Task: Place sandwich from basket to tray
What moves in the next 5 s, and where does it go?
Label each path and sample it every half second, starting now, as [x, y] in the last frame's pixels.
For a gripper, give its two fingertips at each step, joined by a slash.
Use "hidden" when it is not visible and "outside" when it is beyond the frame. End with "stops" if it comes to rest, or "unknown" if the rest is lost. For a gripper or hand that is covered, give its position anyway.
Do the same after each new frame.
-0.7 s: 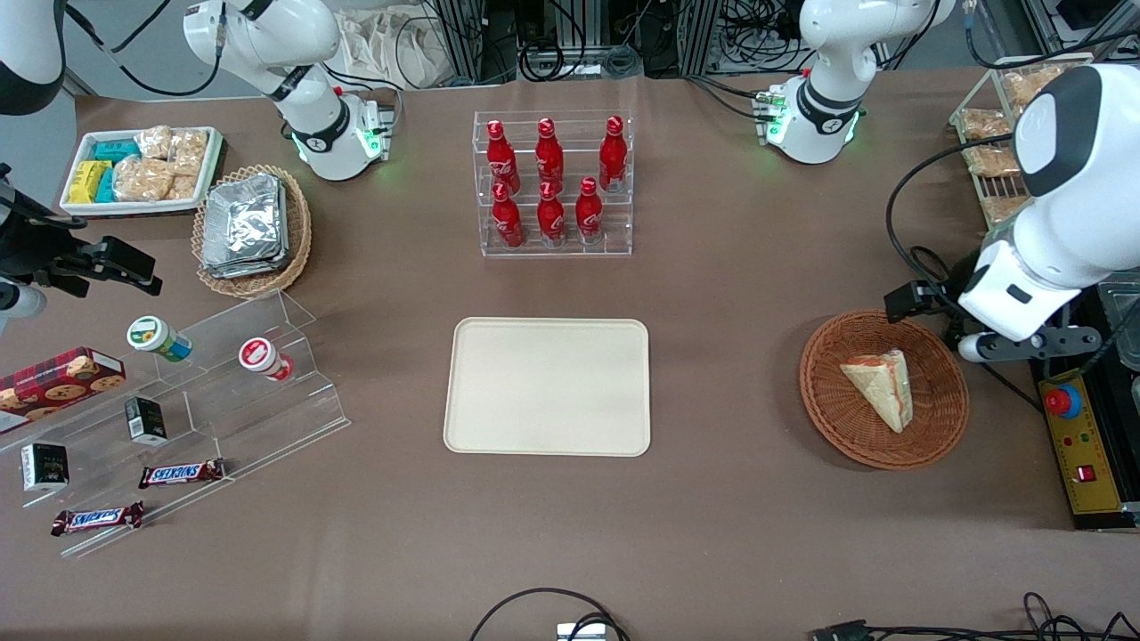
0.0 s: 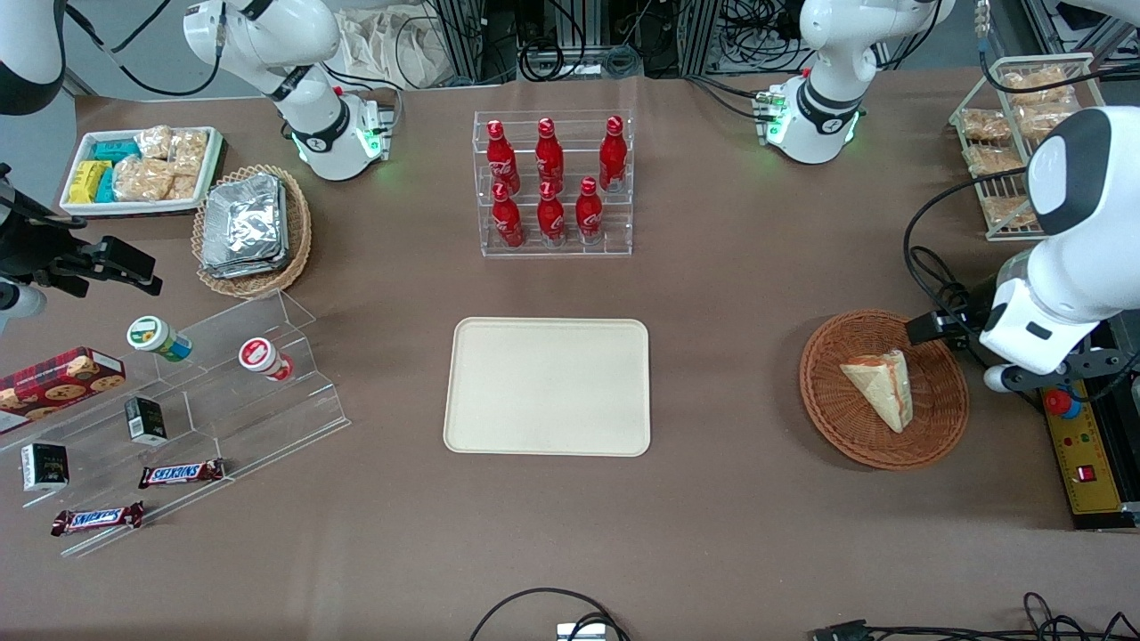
wrapped triangular sandwich: [882, 386] [882, 386] [882, 386] [882, 386] [882, 385] [857, 379] [783, 372] [712, 369] [650, 381] [626, 388] [627, 389]
gripper: [914, 337]/[976, 324] [906, 368]/[952, 335] [890, 385]/[924, 350] [881, 384]/[913, 350] [876, 384]/[901, 358] [887, 363]/[899, 352] [831, 333]/[841, 328] [700, 339]/[711, 337] [628, 364]/[637, 363] [630, 369]/[641, 368] [612, 377]/[657, 373]

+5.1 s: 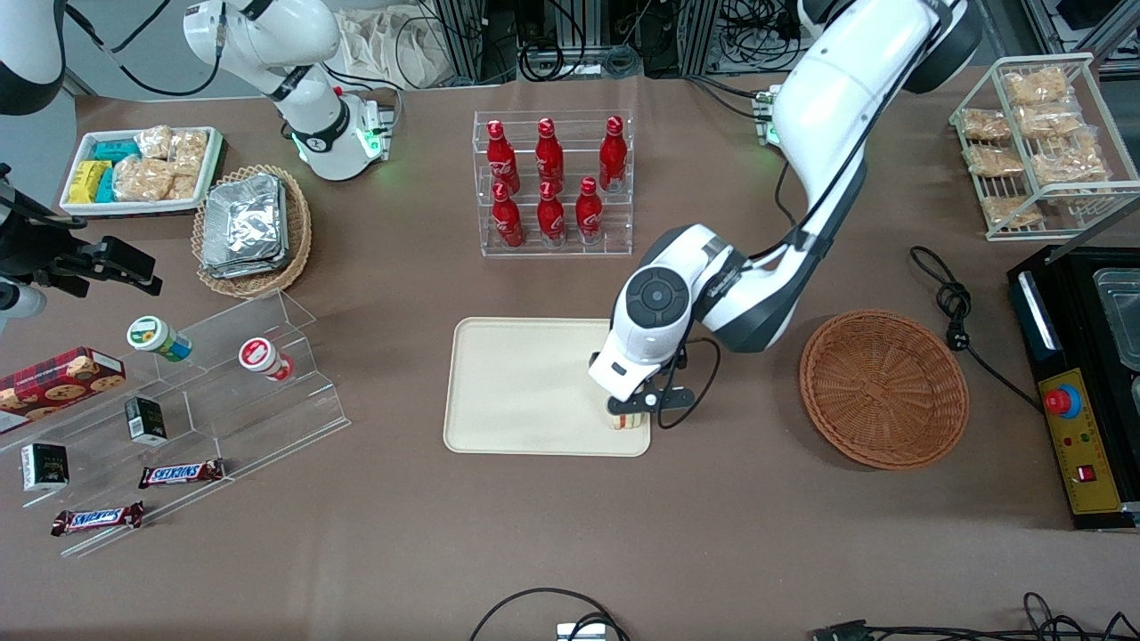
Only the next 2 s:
gripper: [612, 376]/[662, 370] [647, 345]/[701, 335] [714, 305]/[773, 299] [824, 328]/[888, 326] [861, 343]/[927, 341]

